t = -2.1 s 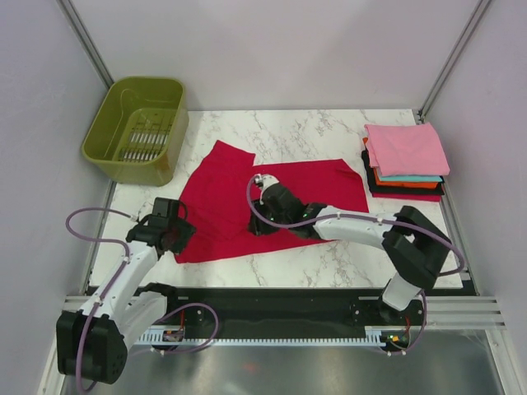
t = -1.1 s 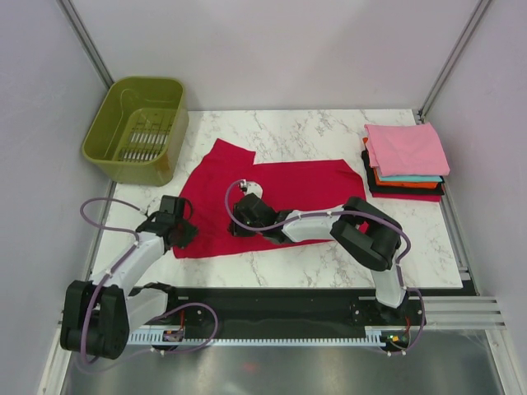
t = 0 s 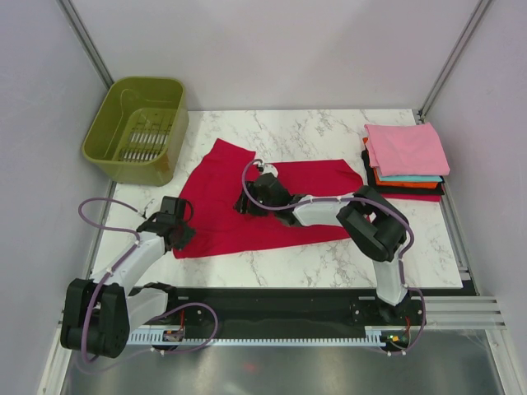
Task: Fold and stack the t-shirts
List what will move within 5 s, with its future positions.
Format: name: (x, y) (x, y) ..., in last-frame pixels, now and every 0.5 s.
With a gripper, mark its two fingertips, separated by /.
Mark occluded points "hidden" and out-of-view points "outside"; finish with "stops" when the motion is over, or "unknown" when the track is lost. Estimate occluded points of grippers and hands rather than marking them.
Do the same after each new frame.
robot's left gripper: (186, 240)/(190, 235) (182, 229)/(192, 217) (195, 191)/(208, 177) (212, 193)/(226, 181) (217, 193)/(230, 182) (218, 194)/(231, 183) (215, 188)/(228, 178) (213, 153)/(228, 141) (204, 137)/(223, 129) (210, 144)/(224, 140) (216, 142)/(223, 141)
robot's right gripper: (235, 207)/(248, 208) (269, 178)/(281, 180) (322, 164)/(335, 168) (329, 161)/(343, 163) (335, 164)/(347, 166) (341, 169)/(342, 169) (346, 164)/(346, 164) stops

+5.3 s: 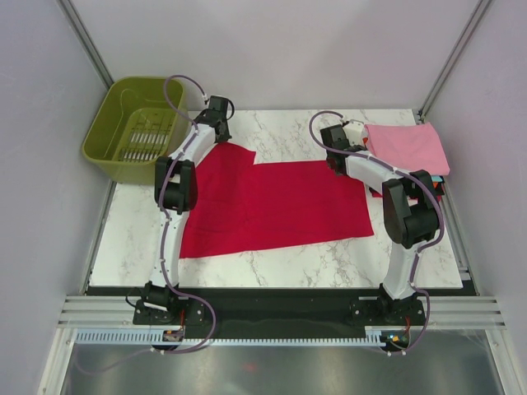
red t-shirt: (269, 203) (269, 203) (269, 203) (269, 203) (269, 204) (269, 206) (271, 212) (272, 216) stops
robot's left gripper: (221, 140)/(222, 140) (223, 140)/(223, 140) (222, 138)/(222, 138) (211, 140)/(211, 140) (209, 144)/(209, 144) (202, 157)/(202, 157) (201, 178)/(201, 178) (201, 194)/(201, 194) (195, 204)/(202, 205) (195, 206)/(215, 205) (205, 207)/(222, 200)
robot's right gripper: (344, 165)/(344, 165) (345, 165)/(345, 165) (350, 158)/(350, 158) (358, 161)/(358, 161) (358, 168)/(358, 168) (364, 174)/(364, 174) (369, 178)/(369, 178) (370, 180)/(370, 180) (366, 187)/(376, 192) (362, 180)/(376, 187) (358, 196)/(360, 197)

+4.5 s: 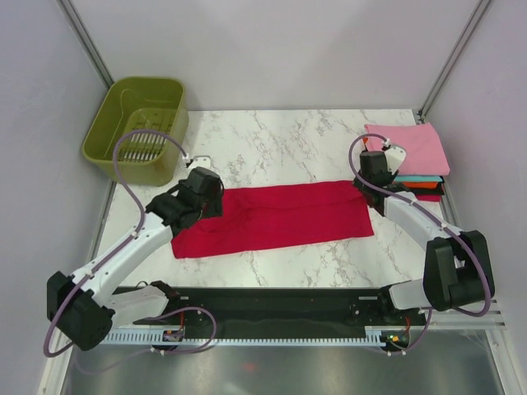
robot's left gripper: (197, 206)/(217, 205) (204, 208)/(221, 201) (193, 211)/(208, 202) (200, 207)/(213, 198) (199, 208)/(209, 199) (200, 205)/(207, 199) (200, 205)/(207, 199) stops
robot's right gripper: (361, 180)/(374, 187) (360, 198)/(360, 198) (345, 187)/(354, 191) (266, 198)/(277, 197) (238, 194)/(247, 191) (238, 199)/(239, 199) (245, 214)/(249, 213) (250, 224)/(259, 220) (228, 203)/(239, 199) (219, 221)/(226, 219) (224, 246)/(231, 241)

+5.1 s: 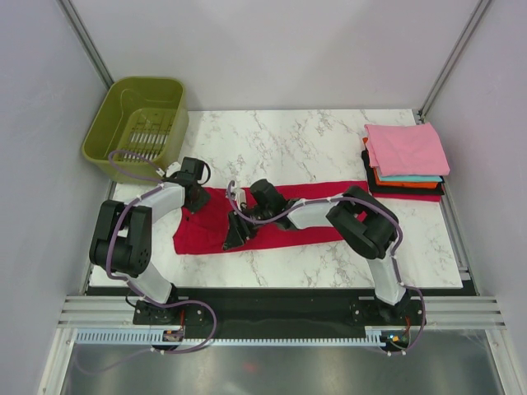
red t-shirt: (272, 216) (272, 216) (273, 216) (273, 215) (272, 207) (268, 203) (260, 206) (259, 205) (259, 205) (259, 205) (265, 204)
robot's left gripper: (198, 208)/(204, 202) (197, 207)/(205, 201) (198, 211)/(206, 205) (201, 207)/(209, 201) (210, 189)/(217, 185) (222, 165)/(229, 162) (235, 146)/(240, 144) (241, 127)/(248, 126) (235, 131)/(252, 128) (207, 137)/(232, 131) (212, 198)/(233, 189)
robot's right gripper: (224, 248)/(231, 243) (229, 233)/(236, 228) (244, 228)/(248, 227) (251, 220)/(264, 216) (331, 211)/(343, 213) (333, 216)/(343, 219) (261, 258)/(273, 255) (263, 194)/(279, 195) (277, 189)/(292, 190) (262, 158)/(274, 160) (262, 159)/(262, 159)

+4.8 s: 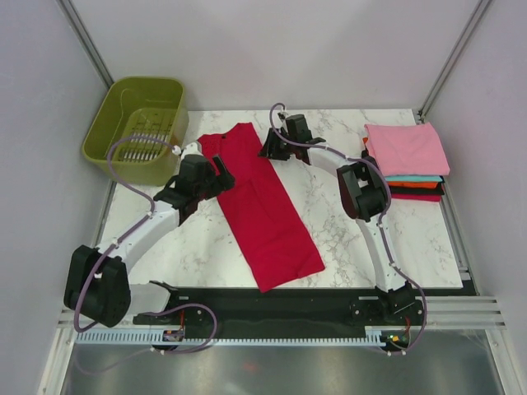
red t-shirt: (259, 205) (272, 202) (285, 198) (288, 193) (288, 193) (288, 193) (288, 193) (288, 193) (288, 193) (287, 181) (285, 171)
robot's left gripper: (212, 187)/(233, 178) (212, 190)/(232, 181) (229, 194)/(249, 188) (236, 201)/(255, 195) (239, 206)/(258, 201) (234, 244)/(252, 241) (248, 259)/(261, 258) (260, 266)/(268, 265) (263, 266)/(263, 266) (263, 237)/(263, 237) (256, 194)/(256, 194)
robot's right gripper: (259, 157)/(267, 158) (268, 159)/(268, 159) (313, 155)/(313, 155) (308, 146)/(314, 152) (310, 182)/(320, 186) (326, 245)/(341, 248) (321, 258)/(331, 259) (321, 268)/(324, 268) (322, 268)/(322, 268) (314, 236)/(314, 236) (317, 190)/(317, 190)

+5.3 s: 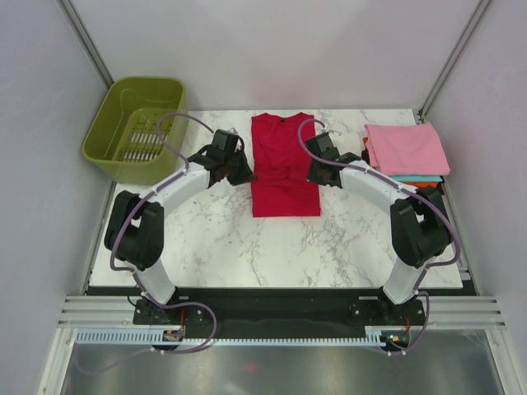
red t-shirt: (285, 166) (285, 165) (285, 165) (285, 165) (285, 165) (285, 165) (284, 165) (283, 164) (282, 171) (282, 185) (283, 183)
robot's left gripper: (255, 179)/(255, 179) (248, 172)/(268, 163) (247, 190)/(257, 185) (251, 207)/(262, 204) (249, 216)/(260, 212) (251, 215)/(260, 212) (254, 211)/(260, 209) (255, 208)/(255, 208) (251, 205)/(251, 205) (248, 219)/(248, 219) (251, 197)/(251, 197)
robot's right gripper: (314, 179)/(314, 179) (309, 157)/(329, 164) (319, 179)/(325, 180) (314, 195)/(316, 195) (313, 199)/(323, 202) (314, 208)/(320, 210) (315, 208)/(316, 208) (313, 208)/(313, 208) (316, 195)/(316, 195) (323, 205)/(323, 205) (320, 179)/(320, 179)

